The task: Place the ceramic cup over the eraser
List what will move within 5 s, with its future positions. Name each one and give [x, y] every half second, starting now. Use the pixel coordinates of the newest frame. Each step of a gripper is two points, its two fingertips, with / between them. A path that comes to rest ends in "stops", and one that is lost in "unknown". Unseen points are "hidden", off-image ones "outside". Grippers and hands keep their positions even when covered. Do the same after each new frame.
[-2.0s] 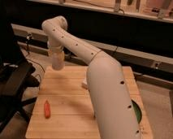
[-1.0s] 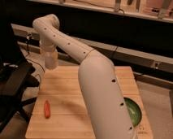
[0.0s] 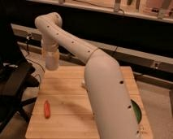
white ceramic cup: [52, 61] [56, 63] [60, 64] [65, 66] [69, 67] [73, 69] [78, 70] [79, 72] [81, 73] [83, 74] [84, 76]
robot's right gripper: [53, 61]/[52, 60] [58, 63]/[57, 63] [62, 67]/[60, 66] [71, 67]/[69, 66] [76, 67]/[75, 67] [78, 69]/[77, 69] [80, 69]/[79, 68] [83, 70]/[82, 69] [86, 72]/[84, 71] [87, 72]/[86, 71] [89, 73]/[88, 72]

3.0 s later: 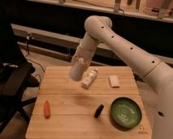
white ceramic cup: [78, 70] [79, 72] [81, 73] [83, 74] [84, 76] [86, 77] [87, 78] [89, 80] [91, 81] [92, 82] [94, 84]
robot's right gripper: [80, 69]/[79, 68] [83, 70]/[82, 69] [86, 72]/[84, 71] [87, 72]/[86, 71] [89, 73]/[88, 72] [91, 74]/[90, 73] [93, 75]/[92, 74] [95, 77]/[94, 76] [96, 79]/[95, 78] [97, 80]/[97, 79] [99, 82]/[98, 81]

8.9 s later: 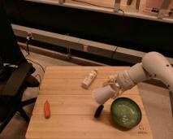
white ceramic cup: [104, 94] [103, 98] [102, 102] [102, 103] stops
robot's right gripper: [108, 92]/[107, 91] [107, 94]/[106, 93] [105, 99]/[104, 98] [103, 102]/[101, 101] [106, 103]/[100, 97] [105, 102]/[101, 97] [105, 103]/[99, 97] [105, 100]/[102, 98] [104, 100]/[101, 97] [104, 100]/[101, 97] [107, 104]/[98, 95]

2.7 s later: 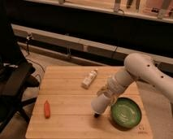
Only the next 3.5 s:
white ceramic cup: [101, 103] [101, 103] [101, 103] [101, 103] [101, 102] [100, 102] [99, 107] [98, 112]
robot's right gripper: [105, 100]/[102, 98] [105, 102]/[99, 96] [104, 100]/[101, 98] [105, 100]/[102, 97] [105, 101]/[101, 97] [109, 106]/[96, 93] [110, 109]/[93, 93] [110, 111]/[92, 95]

